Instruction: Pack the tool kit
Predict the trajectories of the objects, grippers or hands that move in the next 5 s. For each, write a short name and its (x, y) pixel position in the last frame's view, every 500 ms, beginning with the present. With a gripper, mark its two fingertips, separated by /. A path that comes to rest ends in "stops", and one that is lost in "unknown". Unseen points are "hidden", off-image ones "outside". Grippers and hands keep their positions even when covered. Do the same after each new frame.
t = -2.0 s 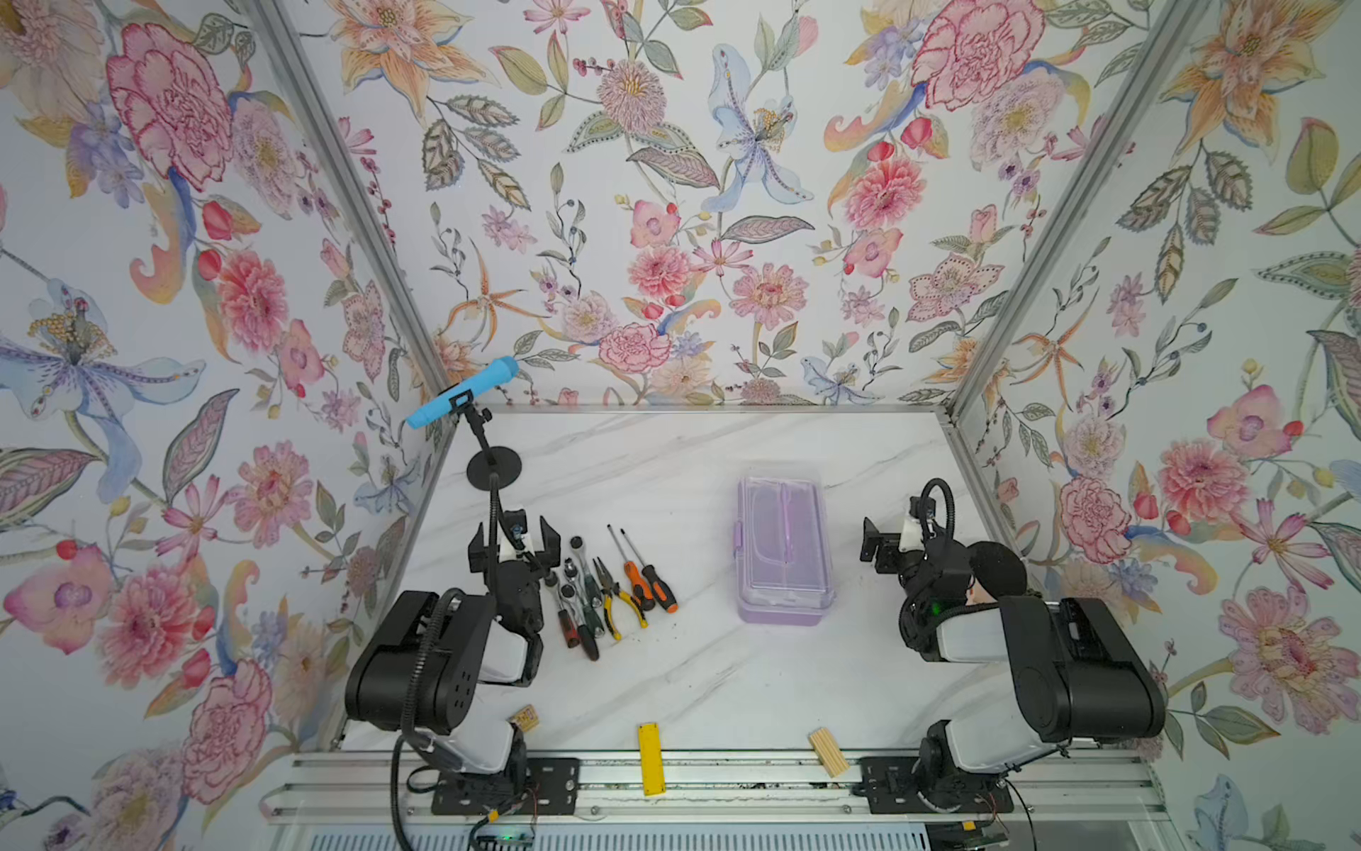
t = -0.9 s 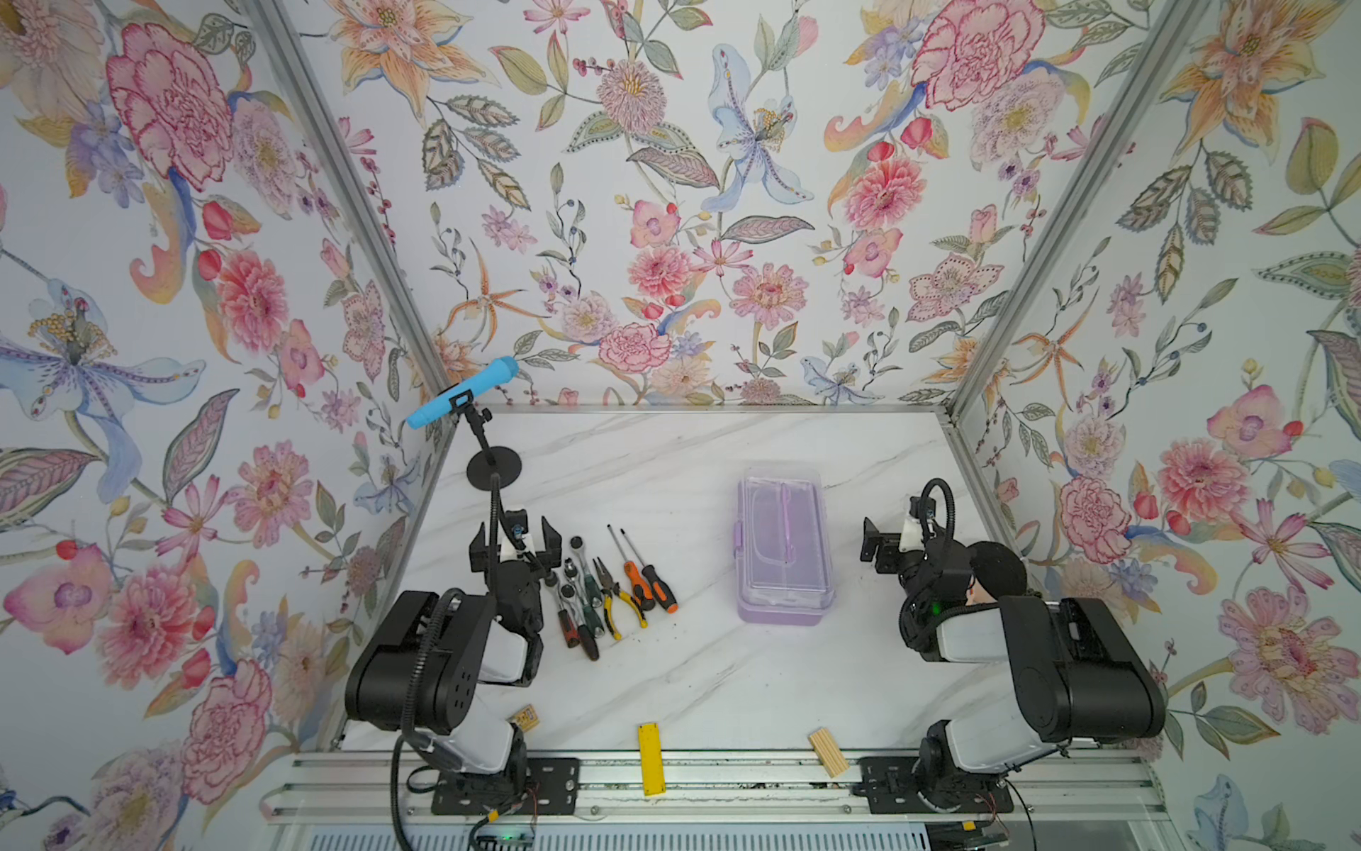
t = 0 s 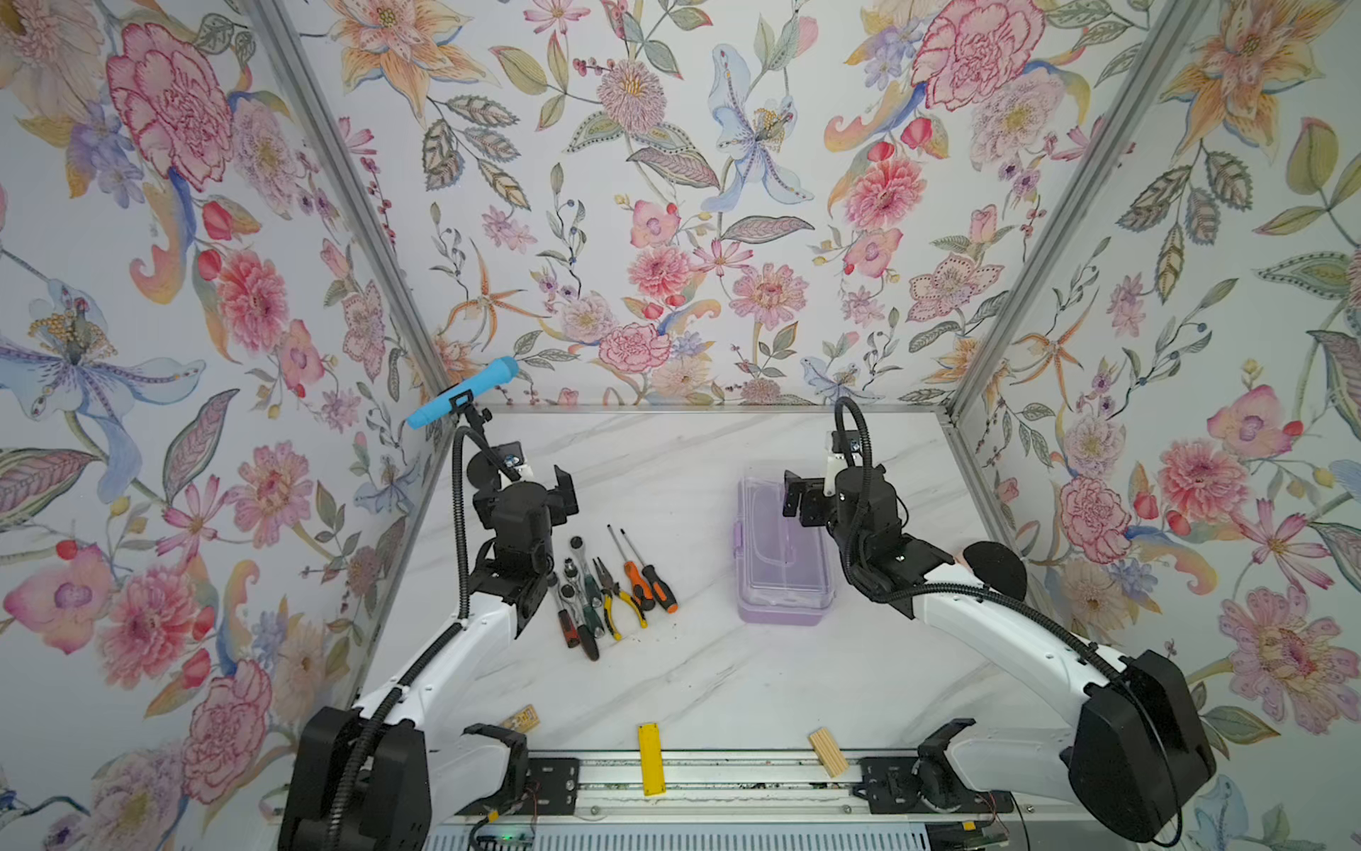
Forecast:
purple toolbox with clear lid: (783, 545) (783, 545) (783, 545) (783, 545) (783, 545) (783, 545) (783, 545) (770, 545) (756, 545) stops
robot's left gripper: (504, 483)/(558, 464) (499, 495)/(552, 472) (541, 523)/(593, 507) (559, 547)/(602, 532) (613, 523)/(657, 514) (657, 517)/(697, 511) (667, 514)/(705, 509) (673, 514)/(709, 510) (686, 515)/(722, 512) (691, 535)/(717, 525) (706, 544)/(722, 529)
robot's right gripper: (789, 473)/(844, 470) (728, 496)/(779, 484) (708, 514)/(748, 503) (718, 513)/(751, 505) (760, 502)/(796, 497) (773, 521)/(800, 523) (766, 514)/(786, 518) (764, 516)/(770, 519) (774, 509)/(775, 510) stops

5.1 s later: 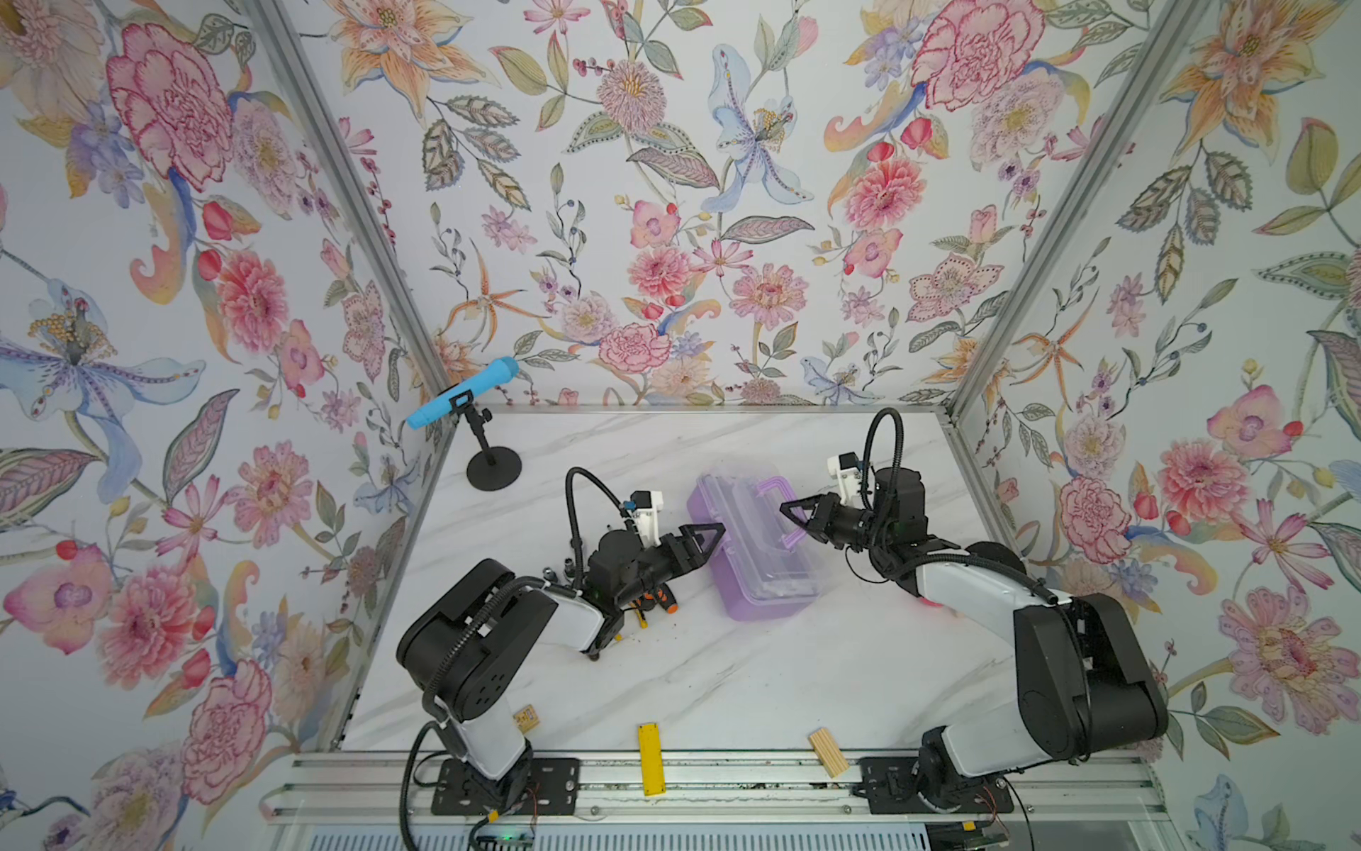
purple toolbox with clear lid: (753, 543) (753, 543) (755, 543) (761, 537) (757, 532) (754, 535) (769, 543) (781, 545) (771, 541) stops
robot's left gripper: (708, 543)/(723, 528) (711, 546)/(726, 530) (715, 549)/(728, 533) (724, 542)/(725, 519) (733, 519)/(731, 497) (745, 513)/(740, 492) (722, 526)/(724, 506) (701, 522)/(715, 503) (702, 518)/(722, 500) (731, 504)/(751, 487) (754, 481)/(774, 465)
robot's right gripper: (784, 506)/(785, 507) (784, 506)/(785, 507) (782, 506)/(784, 507) (788, 499)/(790, 500) (796, 498)/(798, 499) (791, 513)/(793, 513) (801, 502)/(803, 503) (797, 507)/(799, 508) (803, 497)/(804, 498) (799, 498)/(799, 500) (801, 485)/(814, 500)

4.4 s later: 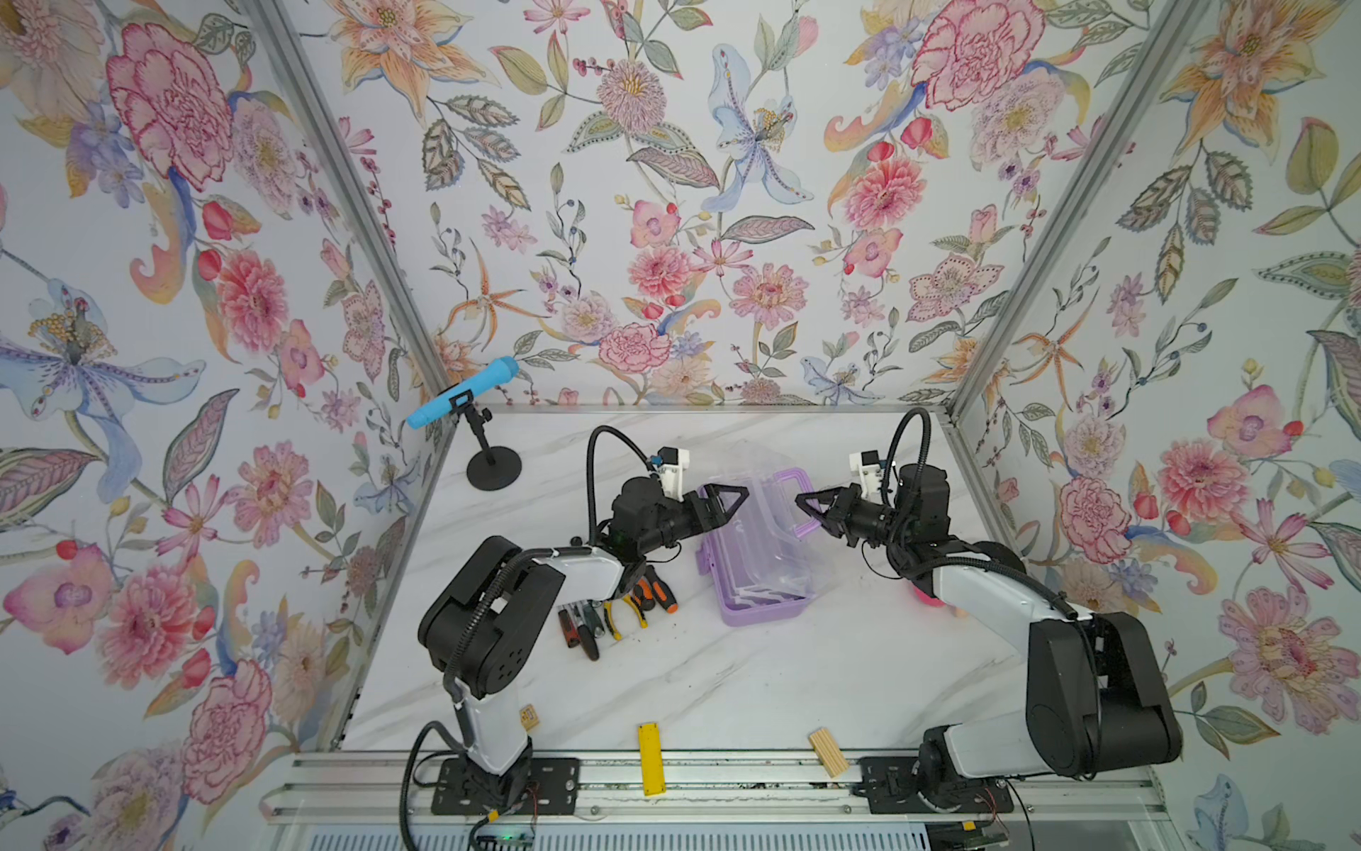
robot's left gripper: (727, 508)/(747, 491) (749, 485)/(769, 468) (786, 468)/(809, 453) (792, 469)/(816, 454) (784, 472)/(807, 456) (776, 472)/(798, 455) (733, 495)/(760, 479) (690, 520)/(721, 508) (691, 535)/(723, 524) (693, 536)/(725, 526) (684, 525)/(716, 514)
robot's right gripper: (798, 498)/(798, 499) (798, 487)/(809, 501) (846, 479)/(876, 499) (815, 483)/(864, 489) (742, 539)/(795, 511) (771, 537)/(823, 510) (777, 532)/(833, 508) (774, 534)/(830, 511) (778, 535)/(834, 516) (835, 526)/(893, 524) (837, 524)/(895, 523)

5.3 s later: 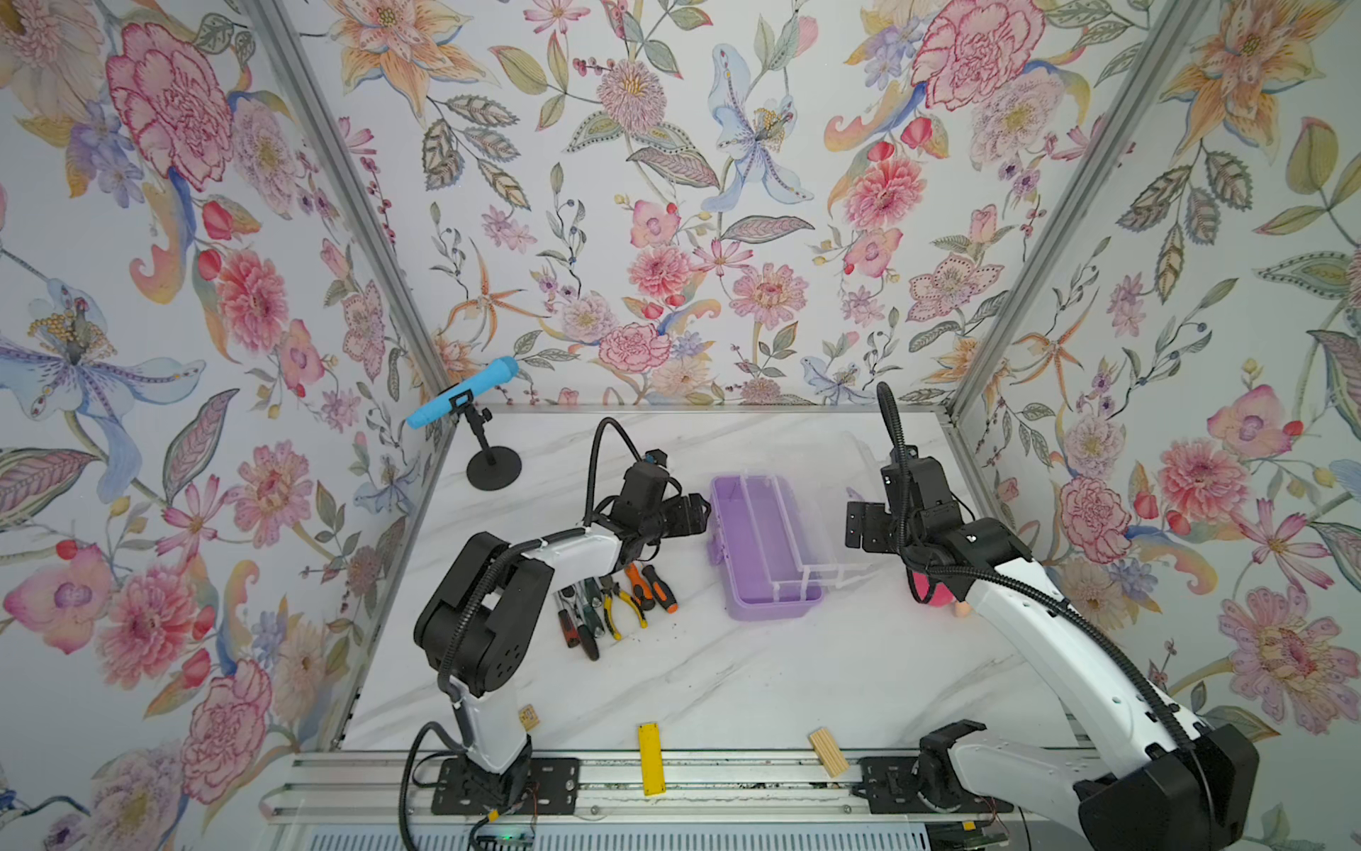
purple toolbox with clear lid: (791, 545) (806, 538) (806, 538) (802, 541) (798, 543) (782, 539) (766, 534) stops
robot's left gripper: (677, 515)/(710, 504) (676, 496)/(712, 486) (726, 489)/(765, 486) (716, 510)/(754, 506) (698, 513)/(732, 508) (691, 509)/(723, 504) (662, 500)/(698, 494) (623, 477)/(669, 467) (561, 582)/(600, 561) (543, 612)/(569, 592) (544, 618)/(567, 600)
robot's right gripper: (851, 517)/(910, 519) (830, 520)/(884, 520) (824, 517)/(876, 516) (826, 518)/(877, 519) (820, 517)/(870, 519) (813, 518)/(861, 521) (807, 521)/(853, 523) (781, 479)/(824, 476) (752, 496)/(787, 491) (754, 494)/(785, 491) (764, 491)/(793, 492)

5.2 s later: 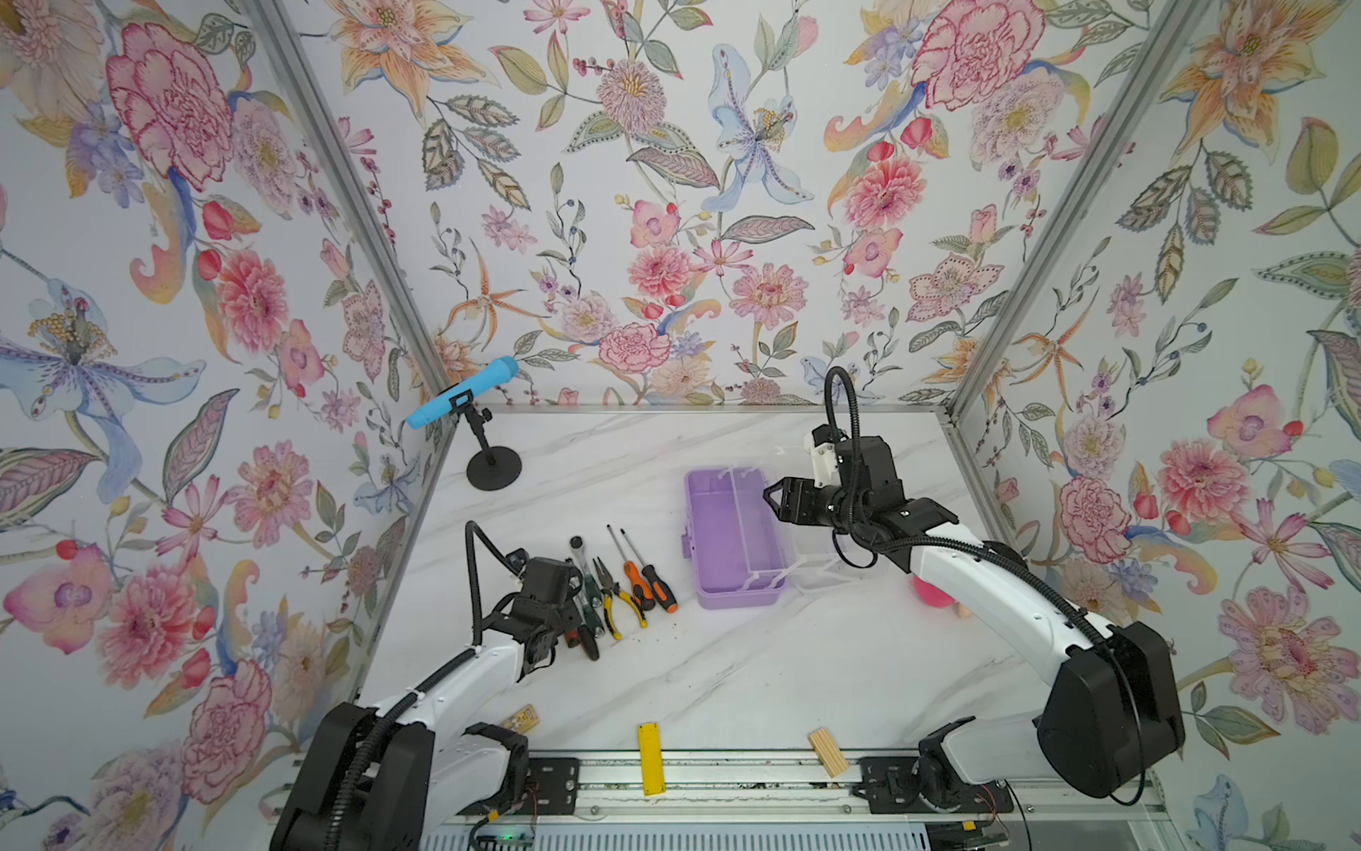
red-handled ratchet: (561, 608) (563, 608) (565, 607) (566, 606) (566, 606) (566, 606) (566, 599) (644, 538) (713, 518) (725, 528) (723, 537)
robot's left gripper: (544, 617)/(567, 601) (547, 610)/(565, 599) (554, 587)/(567, 580) (556, 590)/(570, 581) (556, 594)/(567, 587) (558, 597)/(564, 593) (558, 593)/(561, 591) (635, 515)/(639, 514) (721, 500)/(724, 498) (728, 514)/(731, 513) (721, 509)/(736, 502)
robot's right gripper: (765, 492)/(794, 494) (767, 492)/(794, 494) (768, 491)/(795, 493) (771, 489)/(798, 492) (772, 489)/(797, 492) (772, 489)/(798, 492) (773, 490)/(798, 492) (779, 485)/(806, 489) (792, 480)/(820, 485) stops

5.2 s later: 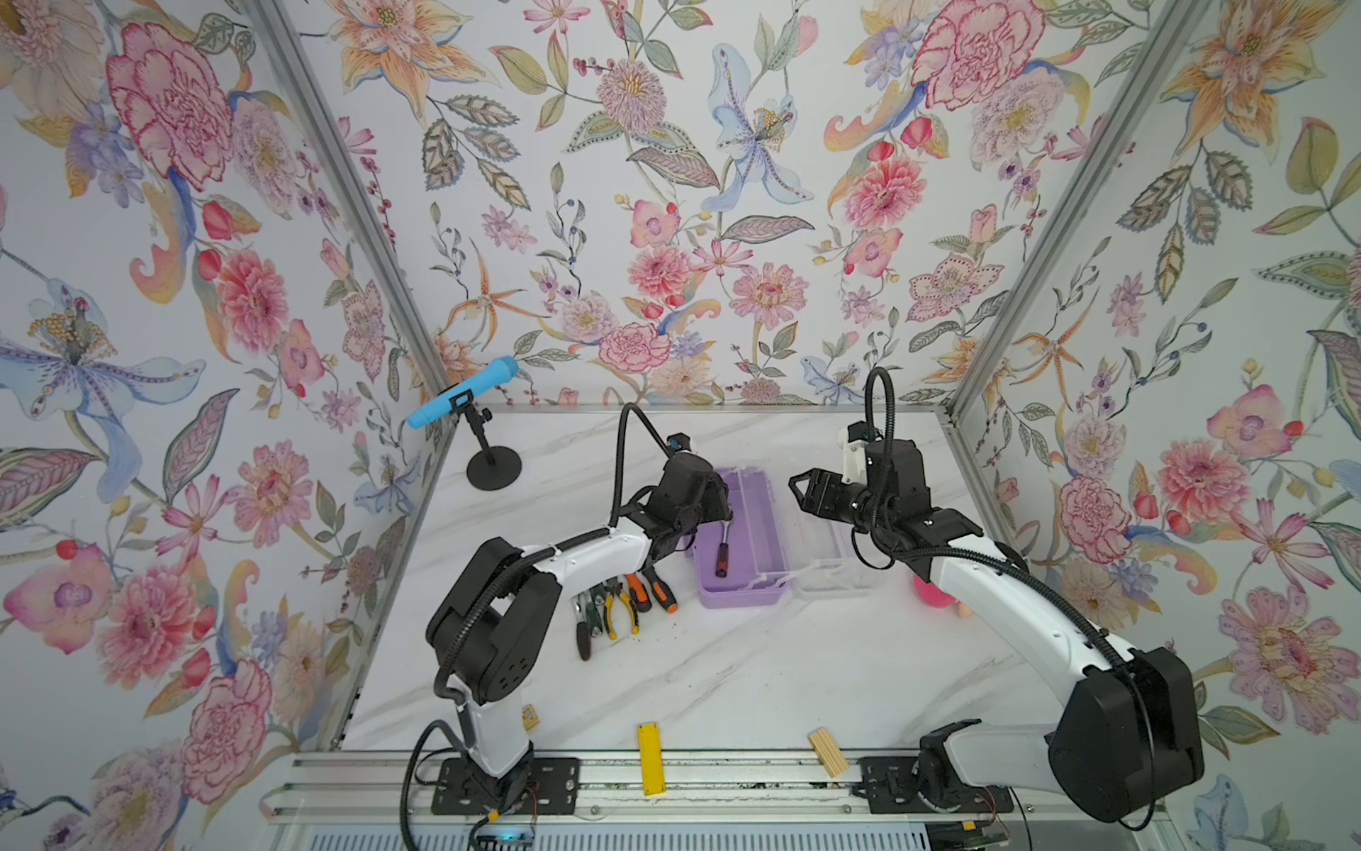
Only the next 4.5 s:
black-handled wrench: (583, 611) (583, 611) (583, 611) (583, 611) (583, 611) (583, 611) (583, 610) (584, 601) (607, 575) (708, 521)
robot's left gripper: (708, 494)/(727, 486) (620, 537)/(648, 529) (567, 600)/(599, 585) (567, 613)/(592, 598) (569, 605)/(591, 593) (569, 605)/(584, 596) (573, 603)/(584, 597) (574, 598)/(580, 595) (602, 537)/(608, 534) (717, 512)/(723, 511)
robot's right gripper: (791, 481)/(818, 486) (761, 492)/(790, 491) (744, 510)/(772, 508) (747, 509)/(771, 508) (751, 507)/(775, 506) (753, 505)/(776, 506) (751, 508)/(774, 508) (751, 506)/(775, 507) (757, 501)/(782, 503) (778, 494)/(802, 497)

